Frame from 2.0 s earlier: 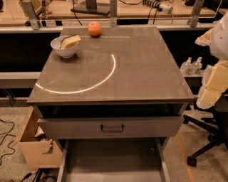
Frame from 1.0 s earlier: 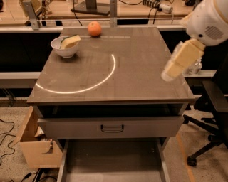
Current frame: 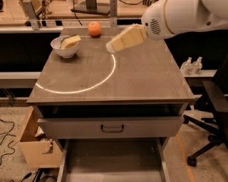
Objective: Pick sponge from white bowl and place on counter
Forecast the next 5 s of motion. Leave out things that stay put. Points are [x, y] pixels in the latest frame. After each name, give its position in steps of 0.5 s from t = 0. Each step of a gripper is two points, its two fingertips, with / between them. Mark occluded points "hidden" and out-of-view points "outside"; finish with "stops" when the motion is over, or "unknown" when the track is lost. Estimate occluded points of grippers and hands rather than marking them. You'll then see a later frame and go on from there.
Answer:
robot gripper with yellow fingers: [108, 48]/[114, 43] [106, 39]/[111, 35] [99, 38]/[104, 33] [82, 37]/[88, 34] [71, 37]/[78, 34] [66, 38]/[73, 34] [61, 38]/[67, 34] [56, 40]/[62, 36] [51, 42]/[57, 38] [49, 44]/[55, 41] [50, 45]/[55, 42]

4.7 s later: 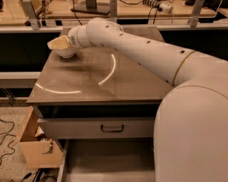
yellow and green sponge: hidden [64, 44] [63, 44] [63, 44] [66, 37] [71, 27] [82, 25] [94, 30] [102, 40] [102, 54] [99, 59]
white bowl: [65, 47] [63, 47] [61, 47] stops
robot gripper with yellow fingers: [48, 45]/[55, 41] [51, 46]/[56, 42] [52, 46]/[56, 43] [52, 46]/[55, 43] [56, 38]/[59, 35] [62, 27]/[64, 23] [75, 25]/[76, 21] [89, 31]/[90, 27] [98, 43]/[99, 38] [97, 57]/[99, 52] [95, 62]/[97, 57]

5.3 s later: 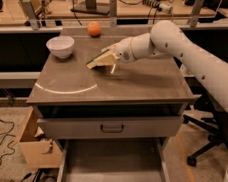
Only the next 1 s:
yellow and green sponge: [99, 59] [98, 61] [99, 66]
robot gripper with yellow fingers: [94, 62]/[96, 57] [94, 64]/[97, 58] [92, 69]/[100, 60]

